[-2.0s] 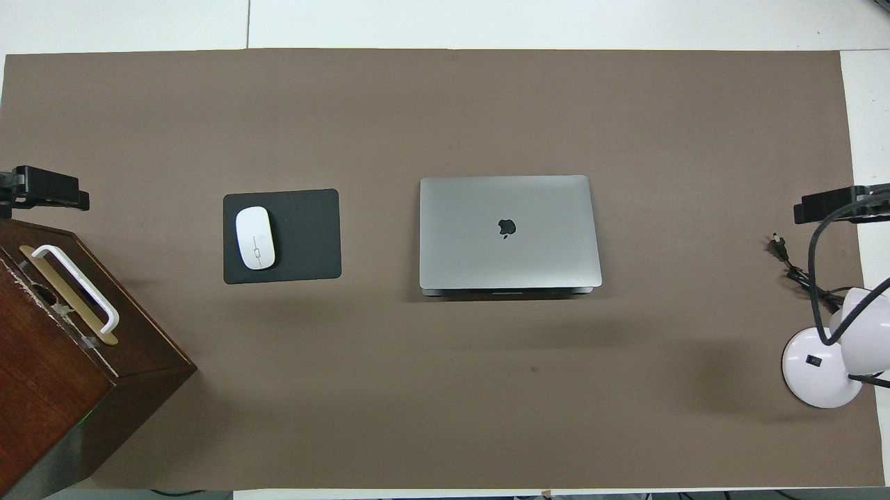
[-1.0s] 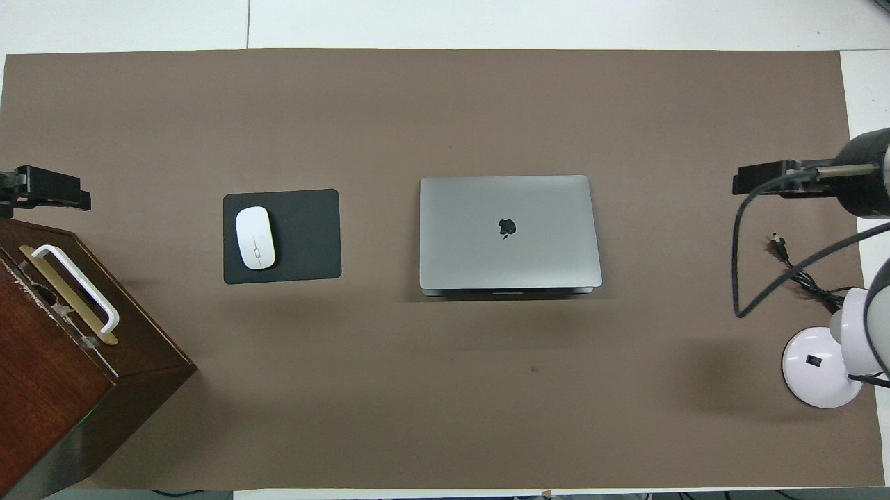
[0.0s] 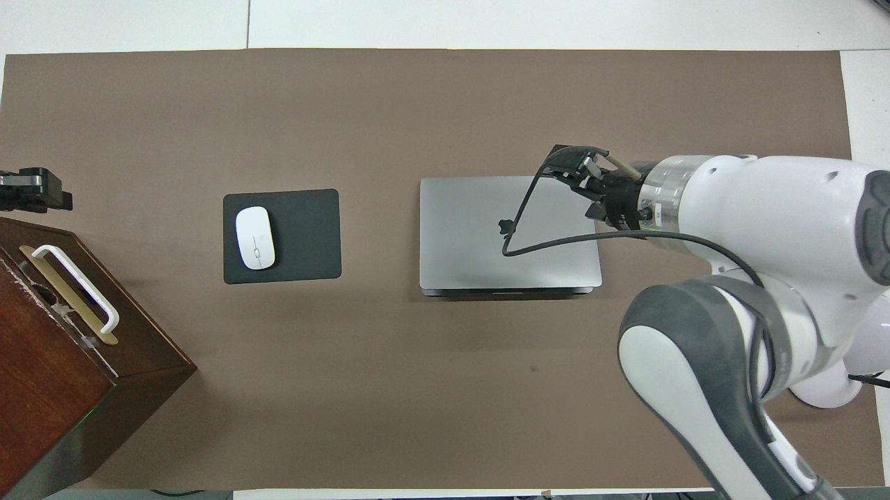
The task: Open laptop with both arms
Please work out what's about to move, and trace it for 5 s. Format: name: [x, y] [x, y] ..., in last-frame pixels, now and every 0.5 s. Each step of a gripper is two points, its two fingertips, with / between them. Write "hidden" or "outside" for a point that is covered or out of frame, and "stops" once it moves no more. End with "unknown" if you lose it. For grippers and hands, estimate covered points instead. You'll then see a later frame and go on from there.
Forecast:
robot's left gripper: [65, 200]/[38, 203] [50, 187]/[49, 187] [73, 171]/[72, 171] [137, 178]/[137, 178] [224, 224]/[223, 224] [297, 259]/[296, 258] [362, 284]/[361, 284] [395, 303]/[394, 302] [409, 301]/[409, 301] [420, 288]/[419, 287] [423, 283]/[422, 283]
robot's right gripper: [589, 207]/[545, 169] [558, 258]/[524, 219] [547, 316]/[514, 278] [548, 344]/[516, 306] [549, 321]/[529, 279] [555, 305]/[544, 262] [562, 315]/[553, 274] [564, 320]/[555, 279] [563, 322]/[554, 282] [562, 324]/[551, 284] [558, 315]/[545, 275]

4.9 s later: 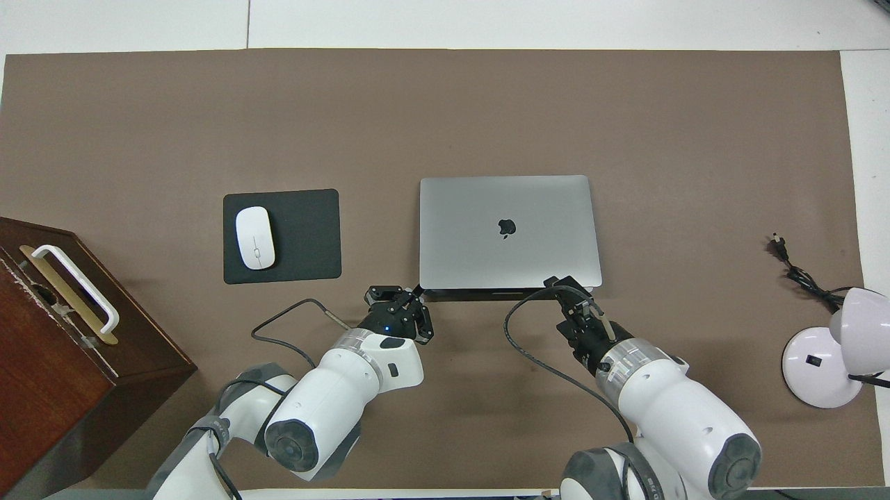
robot's right gripper: [559, 317]/[547, 276] [554, 306]/[541, 266] [550, 291]/[537, 250] [550, 289]/[536, 249] [546, 290]/[531, 251] [537, 296]/[522, 256] [541, 292]/[526, 252] [533, 275]/[519, 234] [525, 250]/[511, 208] [524, 215]/[510, 171] [522, 179]/[505, 131]

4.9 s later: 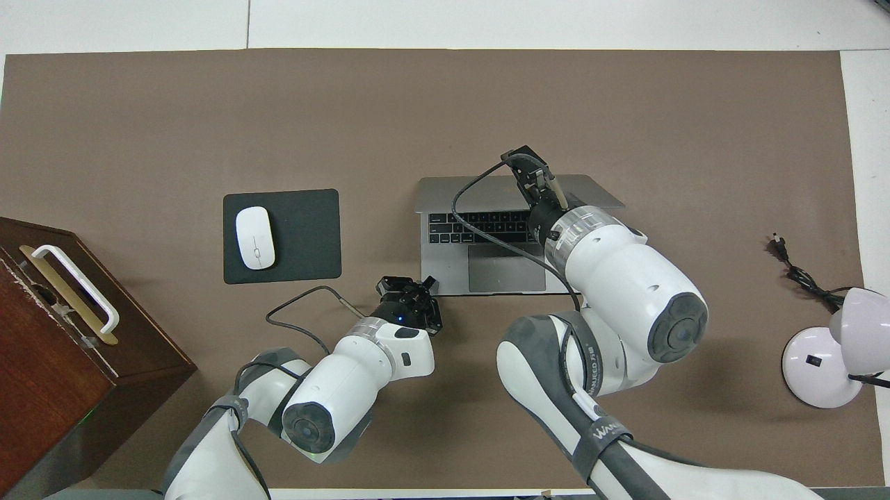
silver laptop: [510, 233] [510, 220] [510, 207] stops
robot's left gripper: [430, 279]/[430, 278] [430, 279]/[430, 278] [430, 279]/[430, 278] [430, 279]/[430, 278] [430, 274]/[430, 274] [428, 259]/[428, 259] [419, 235]/[419, 235] [389, 219]/[389, 219] [341, 226]/[341, 226] [281, 224]/[236, 216] [186, 210]/[123, 212]
robot's right gripper: [522, 183]/[506, 136] [522, 149]/[505, 97] [518, 138]/[503, 88] [516, 136]/[500, 86] [519, 146]/[502, 91] [541, 167]/[525, 104] [612, 163]/[582, 109] [725, 163]/[681, 135] [769, 160]/[711, 151] [837, 177]/[765, 172] outside/[817, 215]

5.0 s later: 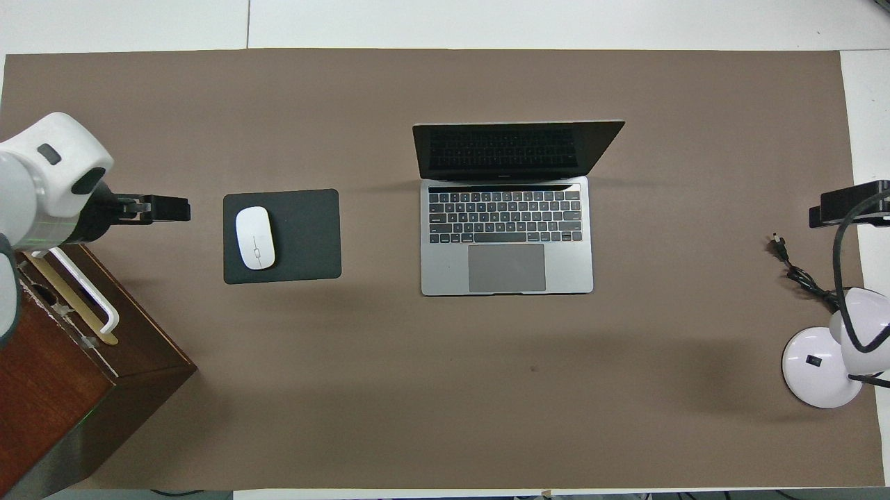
robot's left gripper: [181, 210]/[118, 213] [116, 199]/[51, 209] [74, 215]/outside [81, 226]/[6, 236] [110, 219]/[39, 226] [96, 214]/[24, 223] [93, 211]/[20, 220] [106, 211]/[32, 219] [97, 211]/[24, 220] stops

